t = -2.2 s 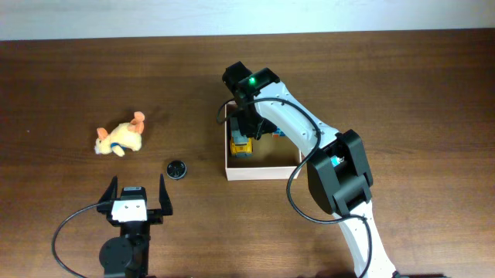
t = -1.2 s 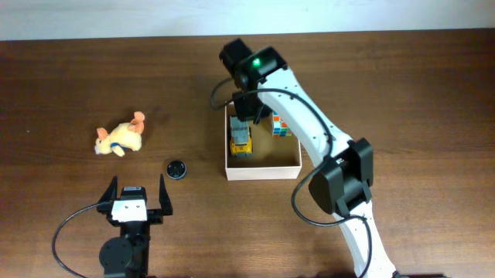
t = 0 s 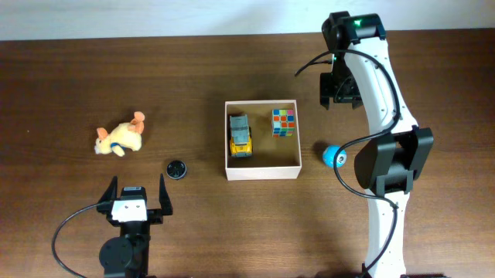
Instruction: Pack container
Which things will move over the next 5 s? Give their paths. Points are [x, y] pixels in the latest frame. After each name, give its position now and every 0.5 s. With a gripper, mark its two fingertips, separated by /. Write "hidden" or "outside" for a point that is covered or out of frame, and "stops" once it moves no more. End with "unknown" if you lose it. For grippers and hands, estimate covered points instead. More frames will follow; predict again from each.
blue ball: [334, 156] [334, 156] [334, 156] [333, 157] [334, 152] [334, 148] [333, 148] [330, 128] [326, 95] [276, 105] [264, 112]
robot's right gripper: [328, 108]/[349, 108] [331, 130]/[352, 130] [333, 140]/[355, 141] [323, 165]/[343, 164] [326, 155]/[345, 155] [326, 150]/[342, 150] [329, 150]/[339, 149] [331, 130]/[341, 129] [318, 98]/[329, 97] [265, 104]/[275, 101] [258, 118]/[267, 115]

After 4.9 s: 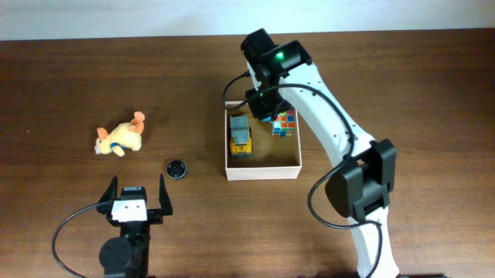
blue ball: [265, 111] [261, 117] [261, 123] stops
robot's left gripper: [117, 177]/[160, 175] [117, 177]/[160, 175] [117, 177]/[160, 175] [117, 177]/[160, 175] [117, 177]/[160, 175] [117, 177]/[160, 175] [117, 177]/[160, 175] [117, 177]/[160, 175] [123, 168]/[167, 171] [111, 132]/[156, 133] [170, 138]/[199, 135]
robot's right gripper: [260, 115]/[270, 111] [251, 124]/[265, 119] [247, 125]/[268, 117] [246, 125]/[269, 116] [243, 88]/[272, 79] [350, 55]/[386, 66] [363, 55]/[400, 68] stops

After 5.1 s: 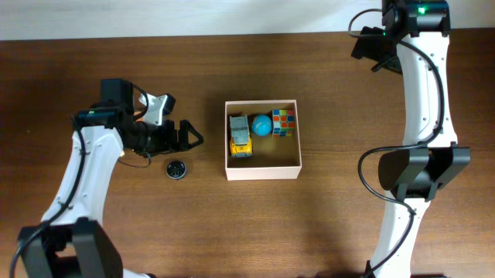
robot's left gripper: [175, 143]/[201, 138] [155, 163]/[186, 152] [144, 157]/[177, 145] [153, 163]/[187, 153] [162, 171]/[196, 165] [162, 169]/[196, 164] [162, 169]/[196, 164] [166, 175]/[194, 171] [170, 174]/[190, 171] [171, 174]/[188, 170] [169, 145]/[187, 142]

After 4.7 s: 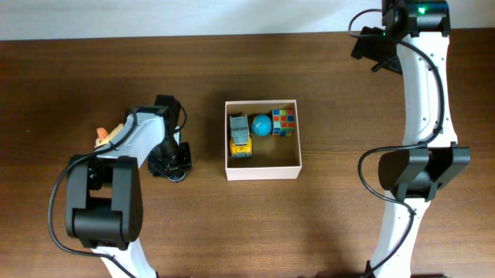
small round black object: [176, 172] hidden hidden hidden hidden hidden [282, 148] stops
robot's left gripper: [171, 176]/[188, 172] [171, 124]/[189, 121] [228, 98]/[247, 100] [257, 108]/[275, 113] [261, 127]/[278, 132] [265, 133]/[282, 138] [273, 139]/[290, 145] [269, 136]/[293, 146] [270, 126]/[295, 135] [220, 97]/[248, 99] [123, 104]/[154, 96]

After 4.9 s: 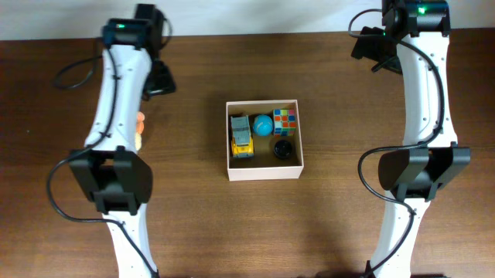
yellow plush duck: [121, 135] [121, 135] [122, 138] [123, 139] [121, 117] [184, 83] [222, 107] [261, 131] [271, 143] [274, 149] [272, 152]
robot's left gripper: [129, 100]/[160, 92] [111, 132]/[139, 122] [126, 134]/[136, 131] [128, 137]/[135, 135] [128, 112]/[133, 110] [191, 74]/[197, 73] [258, 105]/[265, 105] [280, 121]/[287, 120] [282, 137]/[289, 136] [285, 140]/[293, 139] [283, 145]/[290, 143]

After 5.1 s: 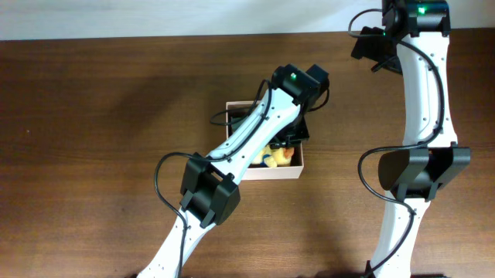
robot's left gripper: [280, 147]/[288, 146] [269, 149]/[291, 145] [261, 148]/[291, 141] [238, 92]/[275, 84] [134, 66]/[170, 55] [111, 68]/[147, 55] [114, 64]/[150, 49] [15, 15]/outside [59, 114]/[99, 90] [71, 165]/[111, 143] [87, 182]/[125, 163]

